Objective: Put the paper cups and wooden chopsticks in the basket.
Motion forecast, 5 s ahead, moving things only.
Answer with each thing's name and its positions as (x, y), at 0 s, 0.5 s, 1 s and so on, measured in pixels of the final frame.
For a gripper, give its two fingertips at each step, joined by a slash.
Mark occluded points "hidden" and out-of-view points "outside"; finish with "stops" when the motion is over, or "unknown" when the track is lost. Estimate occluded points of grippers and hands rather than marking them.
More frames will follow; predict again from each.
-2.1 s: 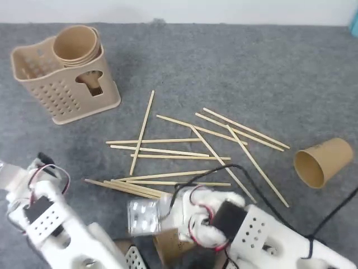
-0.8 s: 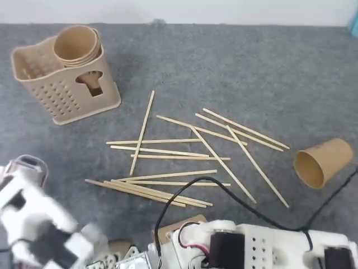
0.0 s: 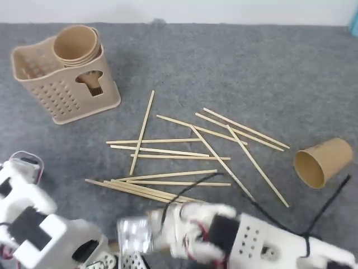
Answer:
brown paper cup: (175, 228) (177, 228) (175, 220) (186, 203) hidden (231, 188) (248, 195) (252, 200) (252, 200) (239, 165) (161, 80)
wooden chopstick: (135, 193) (135, 193) (135, 193) (136, 191) (139, 186) stops
wooden chopstick: (155, 194) (155, 194) (155, 194) (156, 191) (159, 186) stops
wooden chopstick: (162, 192) (162, 192) (162, 192) (162, 190) (163, 183) stops
right gripper: (177, 247)/(172, 212) (175, 240)/(175, 205) (175, 260)/(173, 231) (184, 229)/(187, 201) (204, 203)/(213, 179) (231, 193)/(245, 173) (259, 187)/(276, 169) (263, 191)/(279, 175) (261, 191)/(269, 182) (252, 159)/(258, 152) (182, 74)/(192, 68)

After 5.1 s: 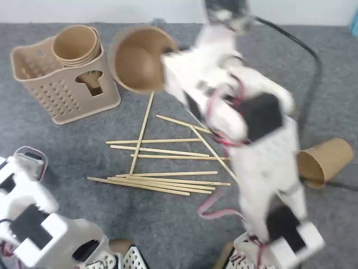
brown paper cup: (143, 61) (83, 27) (80, 36) (70, 36) (76, 46) stops
brown paper cup: (323, 163) (323, 163) (323, 163) (323, 163) (323, 163) hidden (323, 163) (325, 161) (330, 156) (337, 145) (248, 77)
left gripper: (34, 160)/(29, 156) (34, 160)/(29, 156) (35, 159)/(31, 156) (36, 159)/(31, 156) (37, 158)/(33, 155) (49, 158)/(45, 154) (59, 157)/(55, 153) (57, 157)/(52, 153) stops
right gripper: (166, 55)/(176, 49) (104, 16)/(115, 12) (99, 25)/(110, 21) (103, 19)/(123, 11) (132, 45)/(154, 35) (236, 79)/(265, 74) (288, 135)/(319, 133) (317, 148)/(340, 147) (339, 152)/(348, 154) (350, 141)/(357, 142) (267, 78)/(276, 77)

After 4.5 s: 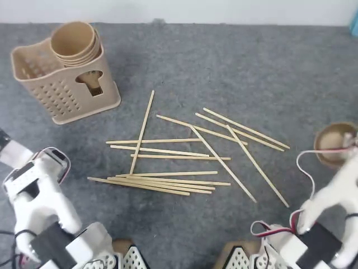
brown paper cup: (337, 145) (248, 77) (190, 58) (140, 52) (90, 46) (81, 43) (128, 53) (176, 88) (204, 135) (221, 163) (220, 163)
left gripper: (56, 156)/(51, 152) (56, 156)/(51, 152) (56, 156)/(51, 152) (56, 156)/(51, 152) (56, 156)/(51, 152) (56, 156)/(51, 152) (53, 155)/(48, 152) (40, 136)/(34, 131) (23, 104)/(13, 96) (20, 78)/(4, 68) (35, 61)/(11, 52)
right gripper: (350, 141)/(357, 142) (267, 78)/(276, 77) (208, 57)/(216, 53) (156, 47)/(162, 38) (103, 37)/(108, 24) (94, 32)/(102, 24) (141, 45)/(151, 41) (188, 83)/(196, 80) (214, 132)/(222, 130) (229, 161)/(237, 159) (229, 161)/(237, 159)

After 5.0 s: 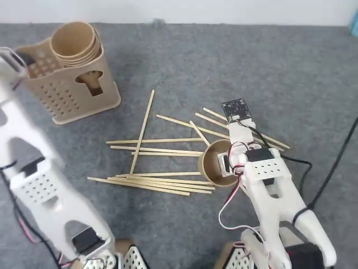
brown paper cup: (76, 46) (116, 41) (156, 35) (159, 85) (134, 36) (128, 31) (127, 30) (125, 28) (125, 29) (126, 32) (123, 31)
beige plastic basket: (67, 78) (103, 70) (138, 62) (138, 84) (123, 68) (117, 68) (117, 67) (116, 65) (116, 66) (116, 67) (113, 68)
stack of brown paper cups: (80, 55) (119, 50) (157, 45) (159, 83) (137, 47) (131, 43) (131, 42) (129, 40) (129, 41) (130, 44) (127, 43)
wooden chopstick: (142, 133) (142, 133) (142, 133) (138, 139) stops
left gripper: (35, 61)/(11, 52) (71, 61)/(56, 56) (107, 61)/(101, 61) (104, 75)/(96, 75) (96, 62)/(89, 63) (86, 20)/(58, 30) (109, 36)/(79, 41) (124, 51)/(94, 47) (127, 61)/(100, 47) (119, 73)/(99, 54) (116, 80)/(100, 64)

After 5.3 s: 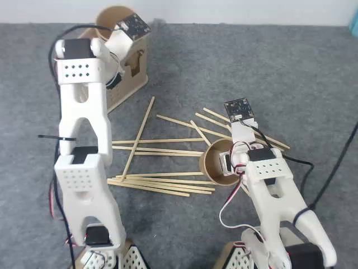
brown paper cup: (119, 30) (122, 47) (112, 57) (92, 61) (86, 71) (80, 80) stops
brown paper cup: (222, 163) (222, 163) (222, 163) (222, 163) (222, 163) (222, 163) (226, 163) (218, 136) (156, 110) (111, 77) (91, 70)
beige plastic basket: (110, 68) (104, 83) (96, 95) (88, 104) (83, 113) (79, 123) stops
stack of brown paper cups: (122, 41) (123, 58) (114, 67) (96, 72) (91, 81) (86, 91) stops
wooden chopstick: (220, 160) (220, 160) (220, 160) (220, 160) (220, 160) (220, 160) (232, 158) (233, 157) hidden (233, 157) (233, 157)
left gripper: (114, 83)/(103, 72) (111, 103)/(102, 93) (107, 116)/(99, 107) (102, 117)/(90, 108) (98, 118)/(77, 107) (95, 120)/(65, 107) (36, 112)/(13, 111) outside outside outside outside
right gripper: (230, 161)/(238, 159) (230, 161)/(238, 159) (230, 161)/(238, 159) (230, 161)/(238, 159) (230, 161)/(238, 159) (230, 161)/(238, 159) (232, 161)/(240, 159) (226, 130)/(233, 126) (159, 94)/(166, 87) (114, 61)/(120, 54) (96, 57)/(102, 51)

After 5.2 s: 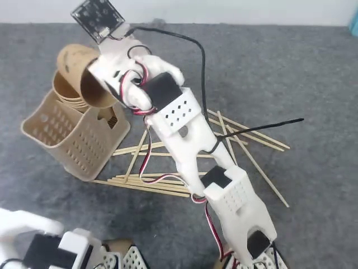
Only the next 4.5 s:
brown paper cup: (88, 75) (91, 61) (89, 67) (87, 73) (86, 79) (84, 66) (74, 67) (72, 71) (74, 75) (76, 78)
right gripper: (94, 64)/(101, 57) (89, 55)/(96, 48) (89, 57)/(96, 51) (89, 59)/(95, 54) (88, 62)/(95, 57) (87, 53)/(93, 47) (85, 54)/(92, 49) (86, 59)/(93, 54) (88, 54)/(104, 49) (129, 61)/(150, 54)

